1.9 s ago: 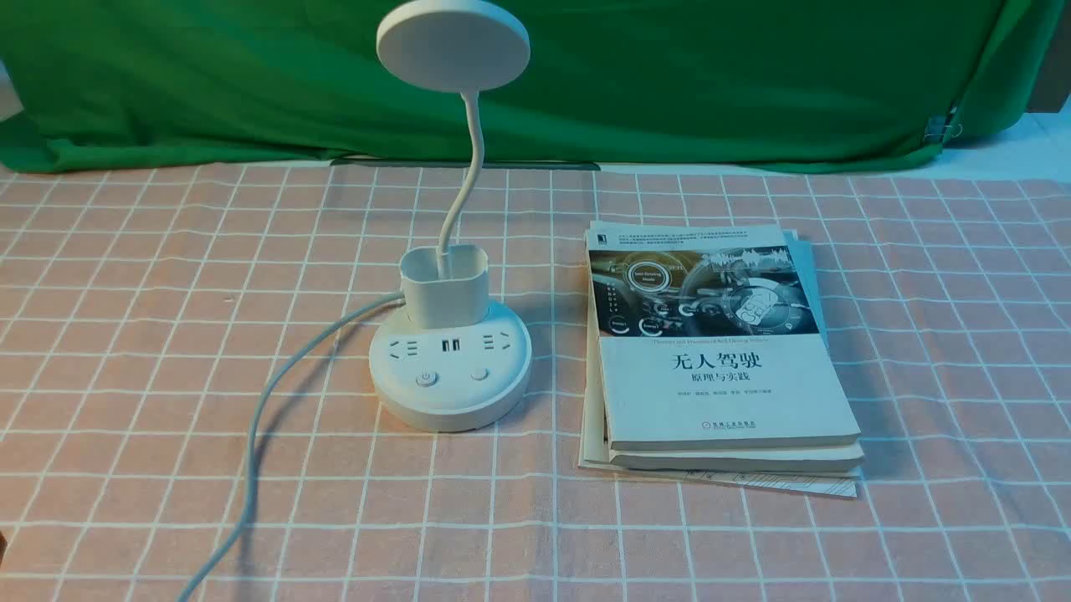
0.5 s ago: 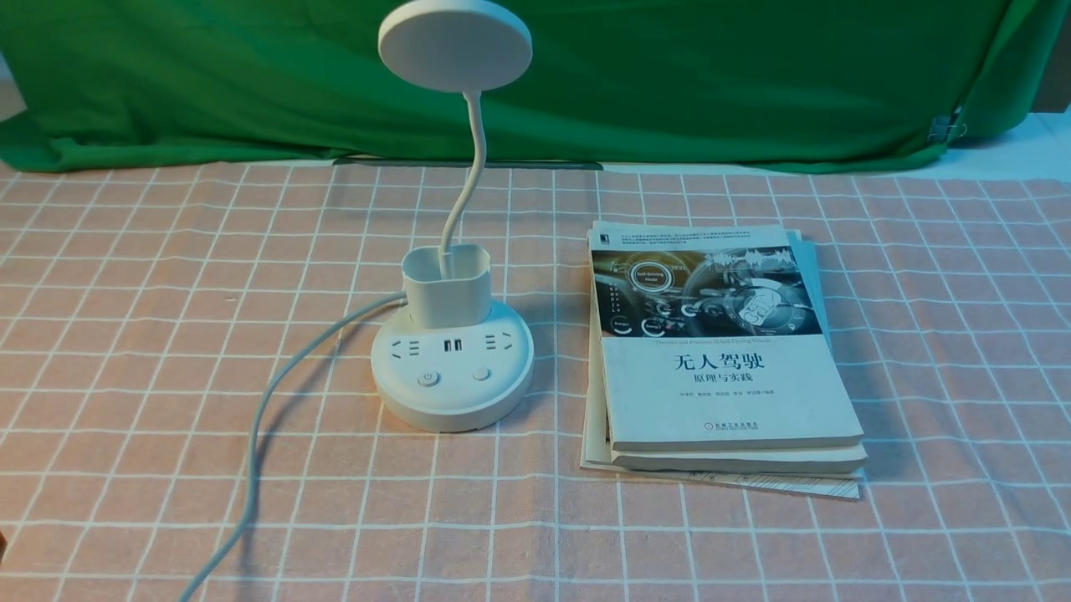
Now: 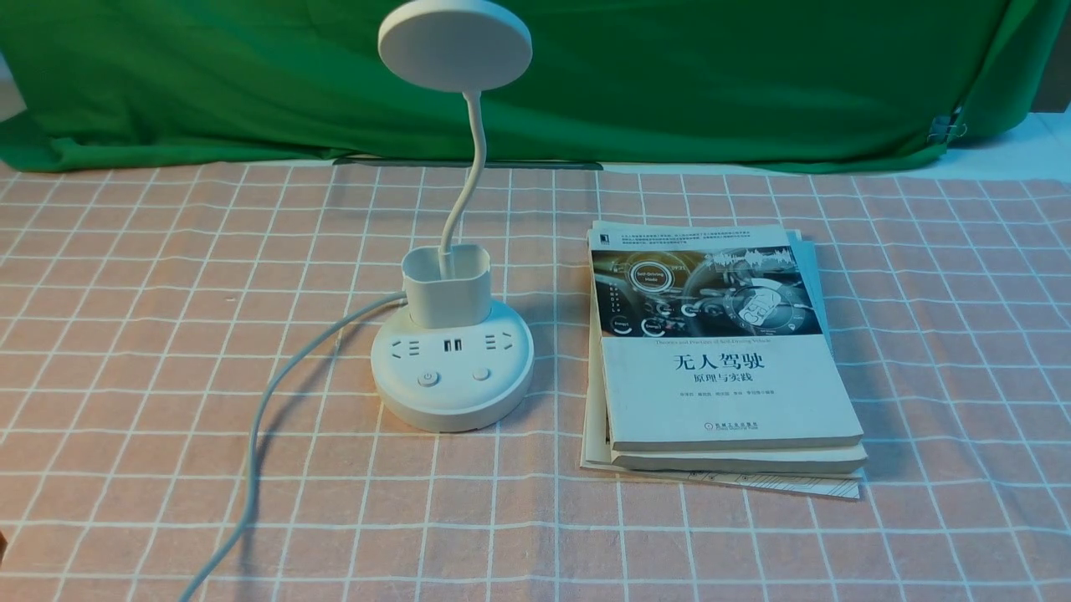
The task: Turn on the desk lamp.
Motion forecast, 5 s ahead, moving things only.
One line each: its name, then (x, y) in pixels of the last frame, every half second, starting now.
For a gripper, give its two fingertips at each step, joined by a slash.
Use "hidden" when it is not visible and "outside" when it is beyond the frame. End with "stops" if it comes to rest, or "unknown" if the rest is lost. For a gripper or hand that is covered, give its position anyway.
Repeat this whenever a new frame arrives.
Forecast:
robot's left gripper: outside outside outside outside outside outside (339, 400)/(342, 401) (483, 355)/(486, 356) (489, 364)/(492, 365) (485, 365)/(487, 366) (489, 377)/(491, 378)

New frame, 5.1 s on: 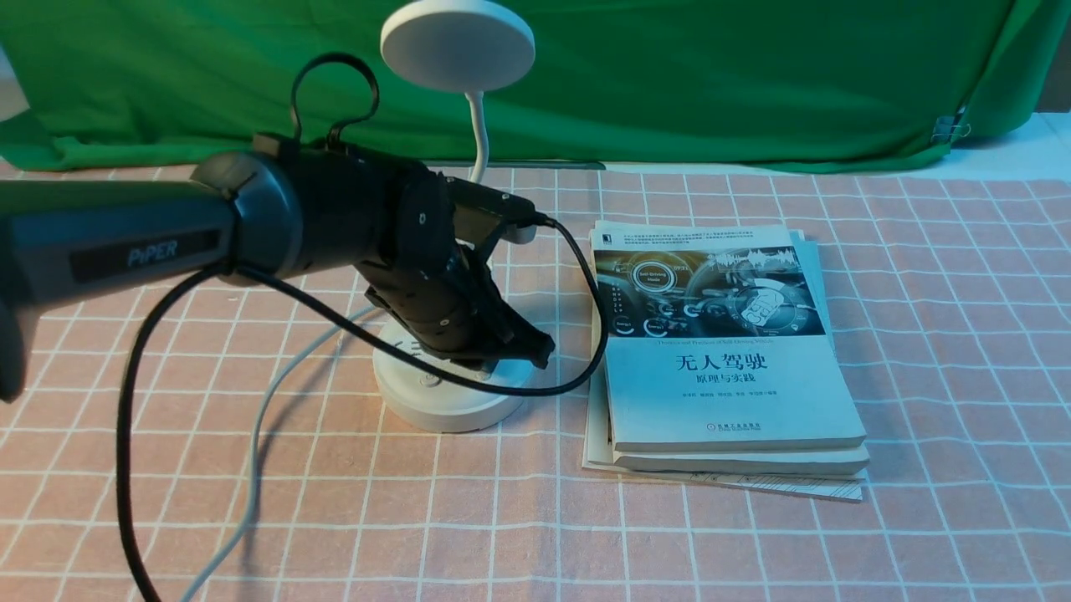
robot's left gripper: (488, 379)/(490, 380) (491, 315)/(493, 316) (385, 312)/(388, 313) (212, 338)/(216, 339) (175, 333)/(179, 334) (31, 384)/(35, 385) outside outside outside stops

